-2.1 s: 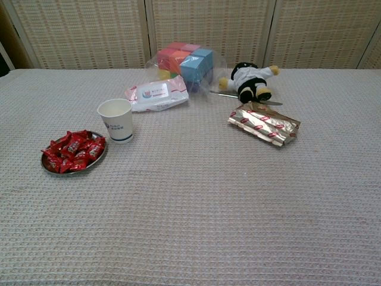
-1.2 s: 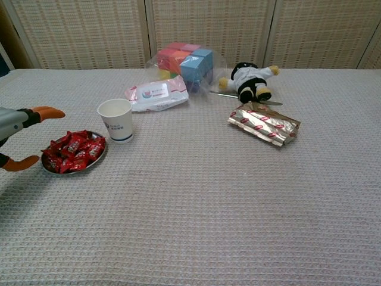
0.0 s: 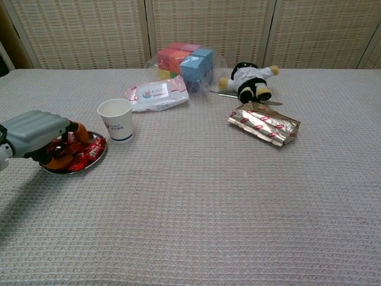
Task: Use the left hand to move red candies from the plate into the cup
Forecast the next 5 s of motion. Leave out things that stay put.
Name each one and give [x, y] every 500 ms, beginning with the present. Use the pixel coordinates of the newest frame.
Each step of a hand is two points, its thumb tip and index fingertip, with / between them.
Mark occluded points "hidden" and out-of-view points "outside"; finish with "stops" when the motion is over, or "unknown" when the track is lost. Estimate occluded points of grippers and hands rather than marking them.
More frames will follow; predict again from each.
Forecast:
red wrapped candy: [74, 147] [72, 151] [68, 138] [69, 112] [103, 100] [108, 111] hidden hidden hidden hidden hidden
red wrapped candy: [49, 162] [37, 168] [35, 170] [35, 170] [35, 170] [35, 170] [35, 170] [35, 170] [35, 170] [35, 170] [38, 171]
red wrapped candy: [82, 155] [83, 156] [90, 158] [101, 163] stops
red wrapped candy: [48, 154] [35, 163] [32, 165] stops
red wrapped candy: [55, 145] [44, 152] [39, 154] stops
red wrapped candy: [62, 144] [56, 150] [54, 153] [55, 154] [55, 154] [55, 154] [55, 154] [55, 154] [55, 154] [56, 155] [58, 156]
left robot hand: [73, 157]/[88, 142] [70, 153]/[79, 145] [65, 130]/[72, 131] [66, 100]/[73, 106] [100, 87]/[106, 95] [107, 99]/[113, 103] [109, 101]/[122, 89] [40, 145]/[62, 112] [18, 170]/[41, 133] [27, 175]/[46, 145] [36, 177]/[51, 153]

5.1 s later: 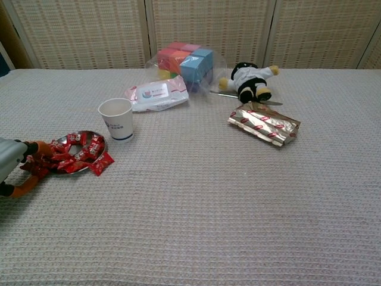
red wrapped candy: [39, 171] [42, 172] [40, 172] [38, 172] [37, 174] [39, 162] [65, 123] [113, 87] [112, 103] hidden hidden
red wrapped candy: [59, 156] [57, 156] [55, 155] [52, 155] [49, 156] stops
red wrapped candy: [77, 138] [73, 139] [70, 140] [68, 140] stops
red wrapped candy: [76, 166] [82, 163] stops
left robot hand: [37, 178]/[52, 155] [43, 178]/[50, 163] [45, 176]/[48, 164] [44, 177]/[48, 164] [42, 179]/[49, 165] [45, 167]/[51, 153] [71, 128]/[76, 116] [120, 91]/[125, 79] [118, 107]/[129, 85] [114, 109]/[129, 75] [106, 109]/[123, 66]

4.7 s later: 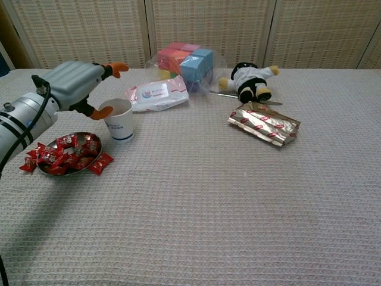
red wrapped candy: [58, 170] [58, 170] [58, 170] [58, 170] [57, 165] [57, 162] [55, 161] [43, 167] [38, 169] [36, 172] [35, 173]
red wrapped candy: [48, 158] [48, 158] [48, 158] [48, 156] [48, 155] [50, 155] [48, 156] [46, 155] [44, 157] [42, 148] [39, 136]
left robot hand: [113, 108]/[128, 69] [102, 110]/[119, 64] [58, 163]/[77, 120] [57, 175]/[80, 135] [55, 169]/[78, 136] [56, 165]/[77, 143] [57, 164]/[74, 151] [60, 167]/[68, 156] [60, 164]/[68, 155] [56, 155]/[63, 151] [53, 140]/[59, 141]

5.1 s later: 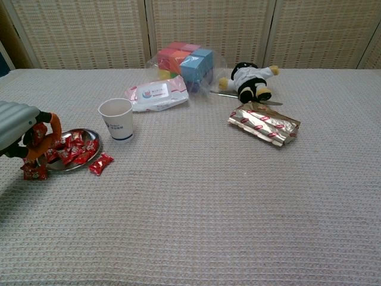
red wrapped candy: [30, 164] [30, 164] [30, 164] [30, 164] [30, 164] [30, 164] [30, 164] [30, 164] [30, 164] [27, 164] [19, 170]
red wrapped candy: [33, 151] [33, 151] [33, 151] [33, 151] [33, 151] [33, 151] [33, 151] [33, 151] [32, 152] [27, 158] [28, 172]
red wrapped candy: [35, 173] [35, 173] [35, 173] [35, 173] [35, 173] [35, 173] [35, 173] [35, 173] [37, 173] [37, 175] [35, 185]
red wrapped candy: [37, 133] [61, 77] [108, 88] [112, 97] [119, 111] stops
left robot hand: [52, 136]/[58, 138] [76, 84]/[83, 85] [119, 94]/[124, 95] [121, 101]/[127, 97] [118, 106]/[131, 85] [79, 123]/[96, 89] [18, 176]/[39, 129] [23, 181]/[42, 136] [28, 176]/[46, 134] [29, 178]/[49, 139] [26, 189]/[50, 144]

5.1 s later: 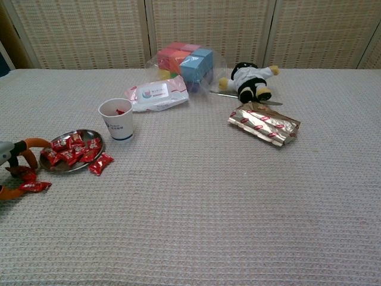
red wrapped candy: [18, 172] [11, 182] [8, 194] [4, 198] [4, 198] [4, 198] [4, 198] [4, 198] [4, 198] [4, 198] [22, 169]
red wrapped candy: [28, 175] [35, 180] [36, 184] [36, 179] [74, 125] [107, 101] [107, 105] [118, 114] stops
red wrapped candy: [35, 187] [36, 190] [36, 193] [38, 187] [77, 131] [110, 107] [109, 110] [113, 116] stops
left robot hand: [25, 191]/[50, 145] [23, 192]/[42, 164] [24, 192]/[35, 179] [25, 188]/[37, 174] [65, 132]/[74, 119] [100, 107]/[106, 96] [99, 106]/[106, 94] [87, 115]/[100, 93] [15, 181]/[32, 162] [0, 203]/[14, 185] [19, 176]/[29, 163]

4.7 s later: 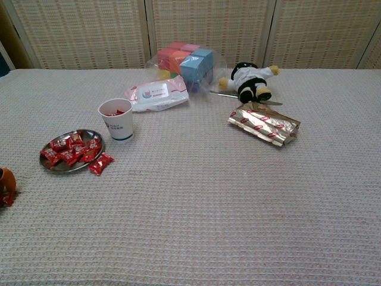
round metal plate: [72, 151] [72, 151] [72, 151] [72, 151] [72, 151] [72, 151] [72, 151] [73, 151] [77, 148] [82, 150] [81, 152]
red wrapped candy: [101, 163] [101, 163] [101, 163] [101, 163] [101, 163] [101, 163] [101, 163] [101, 163] [102, 165] [102, 166] [103, 156]
red wrapped candy: [4, 198] [35, 149] [71, 107] [105, 104] [113, 109] stops
left robot hand: [0, 206]/[12, 191] [32, 155]/[40, 144] [68, 112]/[74, 103] [102, 105]/[109, 96] [111, 105]/[122, 86] [95, 145]/[114, 119] [96, 167]/[120, 141] [93, 168]/[116, 147] [96, 172]/[117, 154] [97, 171]/[111, 160] [98, 162]/[109, 153]

